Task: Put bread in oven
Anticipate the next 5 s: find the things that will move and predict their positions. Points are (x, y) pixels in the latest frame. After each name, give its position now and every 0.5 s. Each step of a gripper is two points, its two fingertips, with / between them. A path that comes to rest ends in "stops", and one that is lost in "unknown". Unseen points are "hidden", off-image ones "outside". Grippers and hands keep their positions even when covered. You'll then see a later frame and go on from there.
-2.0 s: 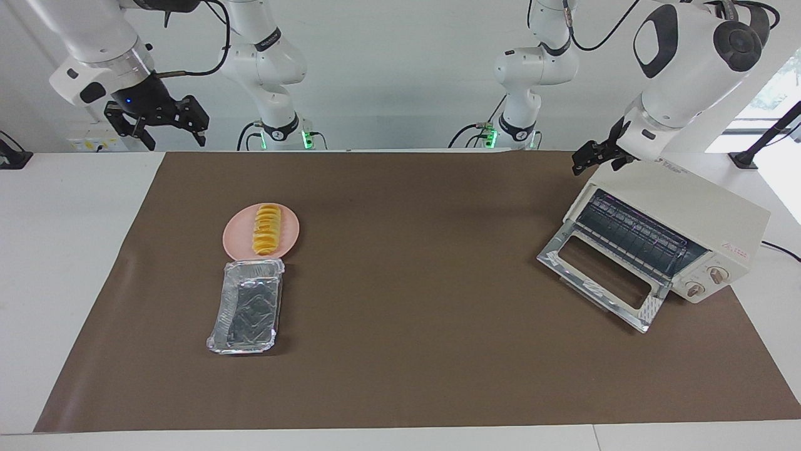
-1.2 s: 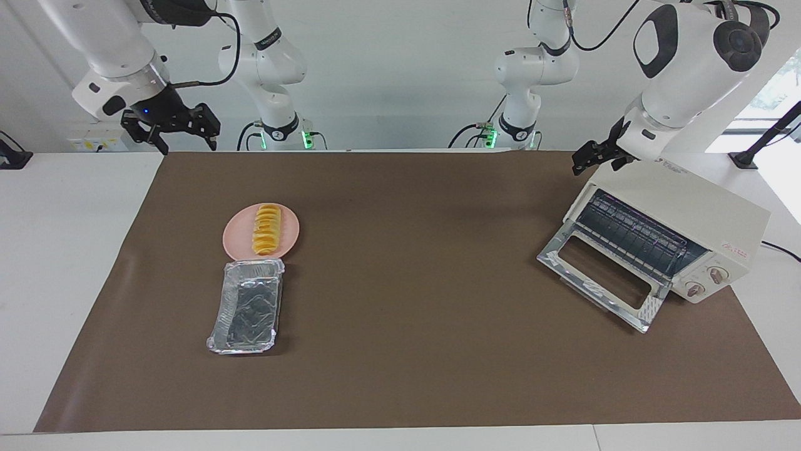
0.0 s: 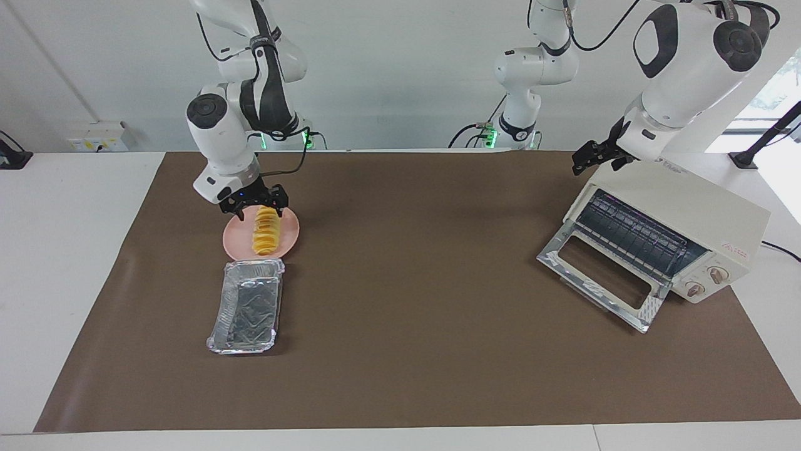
yellow ridged bread loaf: (267, 229) (267, 229) (267, 229) (269, 230) (265, 227) (248, 229) (242, 266) (244, 308) (252, 315) stops
robot's right gripper: (245, 224)/(280, 220) (252, 235)/(285, 231) (255, 236)/(283, 231) (266, 237)/(272, 236) (262, 234)/(265, 233) (237, 240)/(241, 239) (236, 273)/(239, 273) (238, 317)/(241, 317) (248, 324)/(252, 323) (225, 314)/(253, 309) (191, 310)/(232, 302)

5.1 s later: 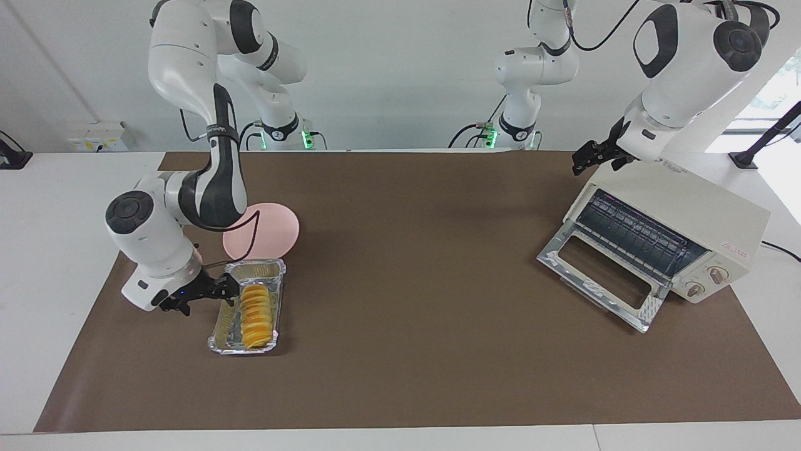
yellow ridged bread loaf: (257, 316) (257, 316) (258, 308) (260, 293) (323, 269) (380, 256) (433, 263) stops
aluminium foil tray: (248, 307) (248, 307) (251, 299) (257, 285) (323, 259) (381, 246) (435, 254) (429, 258) stops
robot's right gripper: (189, 312)/(230, 303) (205, 314)/(233, 308) (221, 311)/(222, 311) (221, 293)/(221, 293) (287, 260)/(288, 259) (375, 245)/(375, 245) (407, 255)/(407, 255) (400, 259)/(410, 258) (346, 248)/(382, 246) (232, 244)/(272, 237) (181, 186)/(224, 179)

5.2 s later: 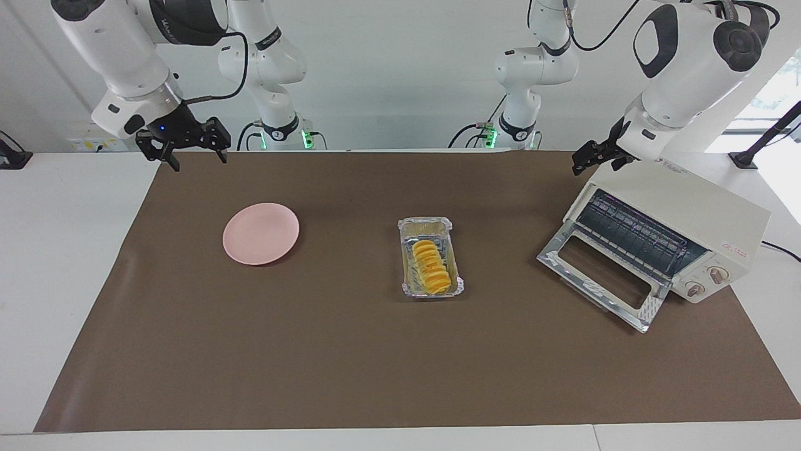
yellow ridged bread loaf: (431, 267) (431, 267) (431, 267) (431, 267) (431, 267) (431, 267) (432, 265) (487, 270) (573, 279) (626, 258) (630, 244)
aluminium foil tray: (429, 258) (429, 258) (429, 258) (429, 258) (429, 258) (429, 258) (432, 256) (485, 262) (566, 271) (621, 255) (628, 240)
robot's left gripper: (578, 172)/(614, 167) (574, 179)/(610, 174) (505, 208)/(542, 203) (406, 240)/(443, 238) (388, 252)/(420, 250) (392, 256)/(414, 255) (399, 252)/(404, 252) (435, 253)/(435, 253) (550, 274)/(551, 273) (599, 258)/(600, 257) (604, 250)/(604, 249)
robot's right gripper: (178, 166)/(223, 159) (165, 145)/(211, 138) (157, 152)/(203, 146) stops

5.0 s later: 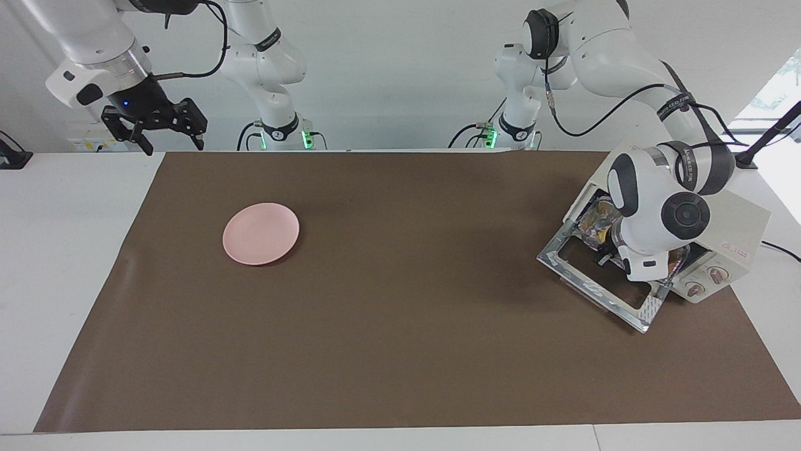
robot's left gripper: (604, 250)/(604, 250) (610, 241)/(610, 241) (609, 235)/(610, 235) (619, 250)/(635, 230) (632, 255)/(655, 228) (640, 232)/(668, 210) (646, 196)/(678, 177) (639, 173)/(676, 161) (622, 162)/(662, 154) (626, 150)/(667, 145) (606, 147)/(648, 144)

